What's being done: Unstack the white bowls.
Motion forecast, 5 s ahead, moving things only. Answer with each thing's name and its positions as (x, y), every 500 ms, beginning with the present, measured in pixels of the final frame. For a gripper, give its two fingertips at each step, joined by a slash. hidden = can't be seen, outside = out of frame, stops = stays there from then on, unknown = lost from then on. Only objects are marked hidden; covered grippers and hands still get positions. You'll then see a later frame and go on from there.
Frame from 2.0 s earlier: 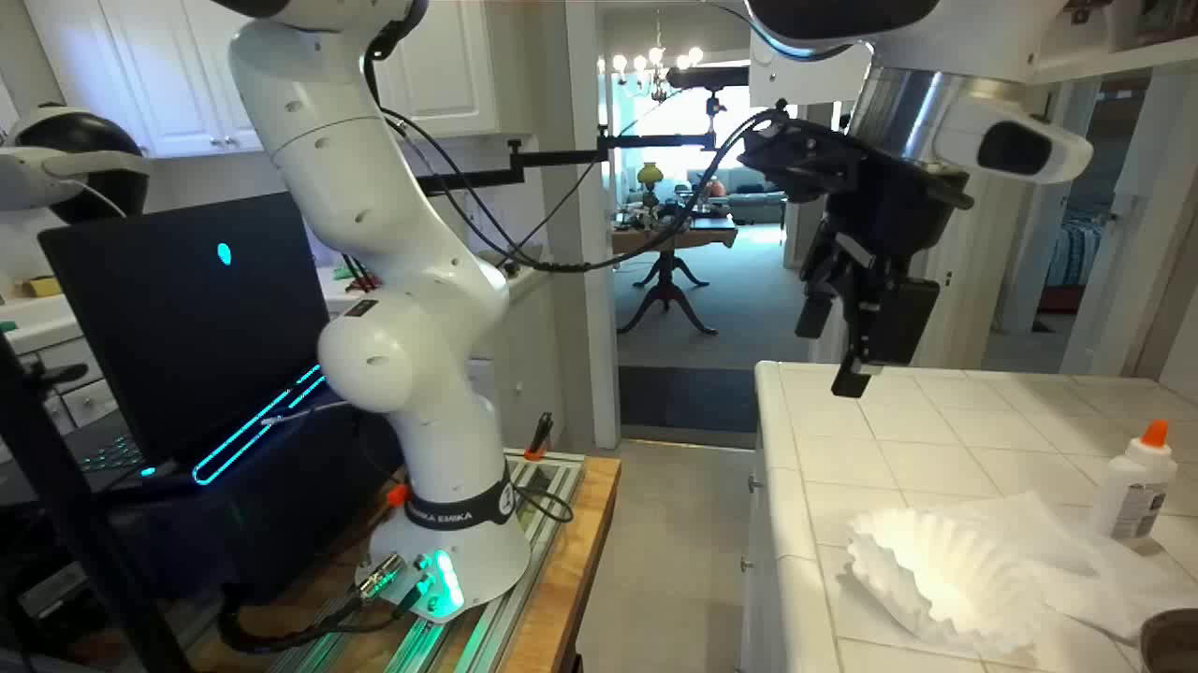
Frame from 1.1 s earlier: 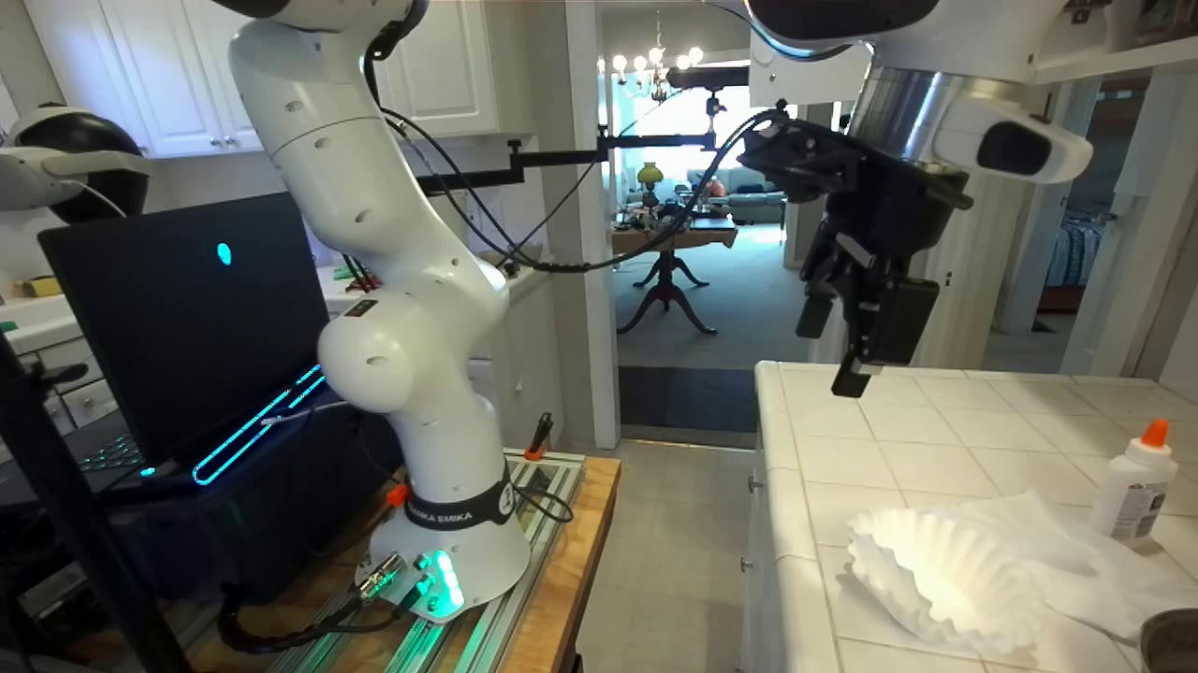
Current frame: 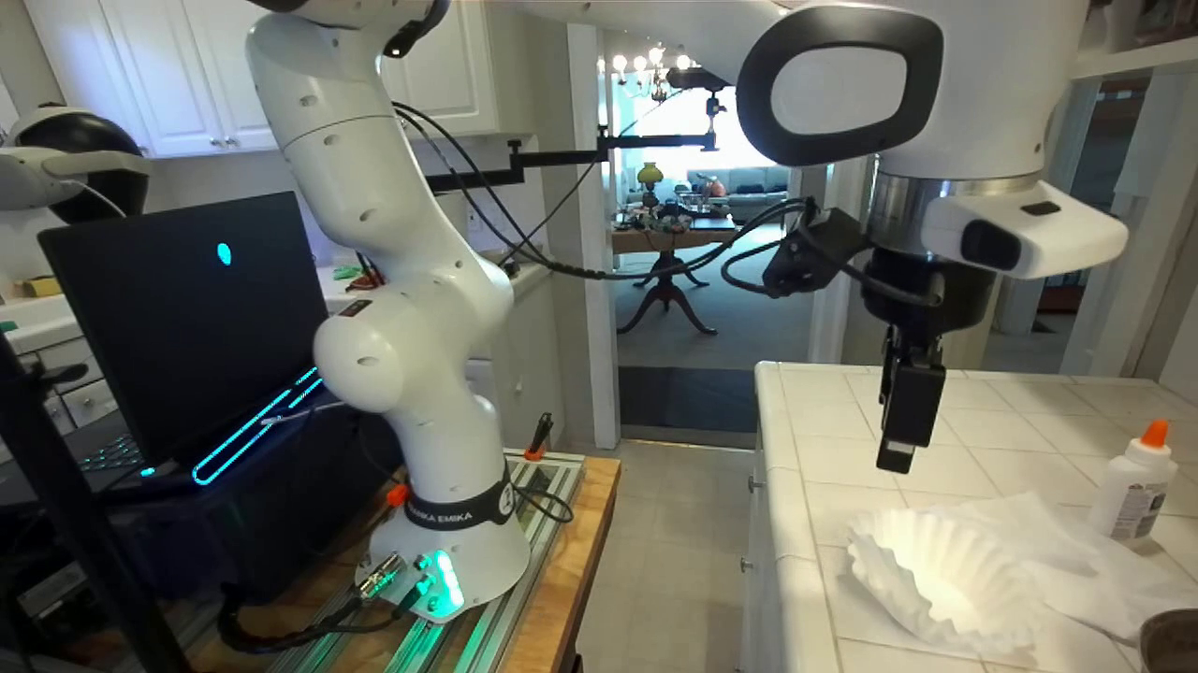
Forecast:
white paper coffee filter: (943, 578) (943, 578) (943, 578) (943, 578) (943, 578) (942, 579) (949, 574) (968, 561) (981, 532) (984, 479) (988, 426)
gripper: (891, 467)/(892, 408) (892, 544)/(909, 474) (896, 573)/(926, 507) (878, 580)/(917, 524) (875, 579)/(908, 538) (886, 568)/(896, 556) (898, 560)/(899, 559) (929, 540)/(929, 539) (955, 512)/(956, 511) (973, 466)/(973, 466) (961, 405)/(961, 405)

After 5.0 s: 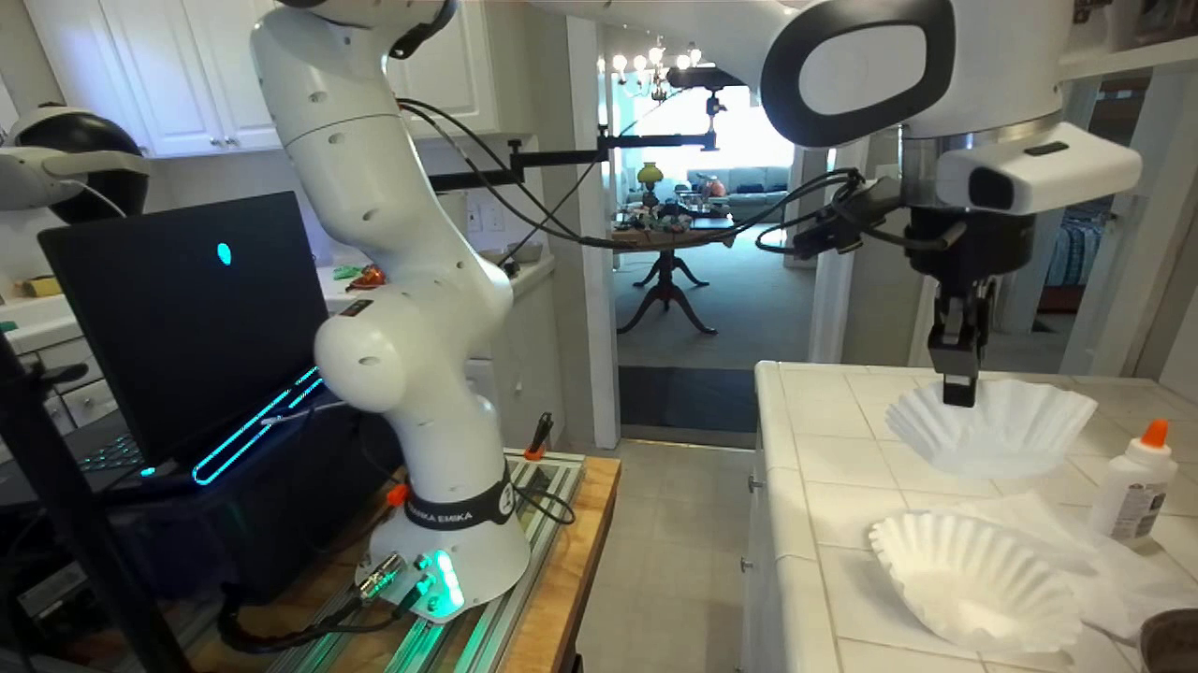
white paper coffee filter: (988, 426) (936, 408) (884, 389) (881, 392) (869, 403) (879, 403) (865, 415) (867, 430) (876, 444) stops
gripper: (961, 405)/(961, 405) (913, 378)/(913, 378) (875, 371)/(875, 371) (876, 372)/(876, 371) (866, 384)/(866, 384) (881, 386)/(881, 386) (868, 401)/(868, 401) (876, 416)/(875, 415) (889, 434)/(876, 416) (924, 434)/(887, 397) (927, 399)/(892, 365)

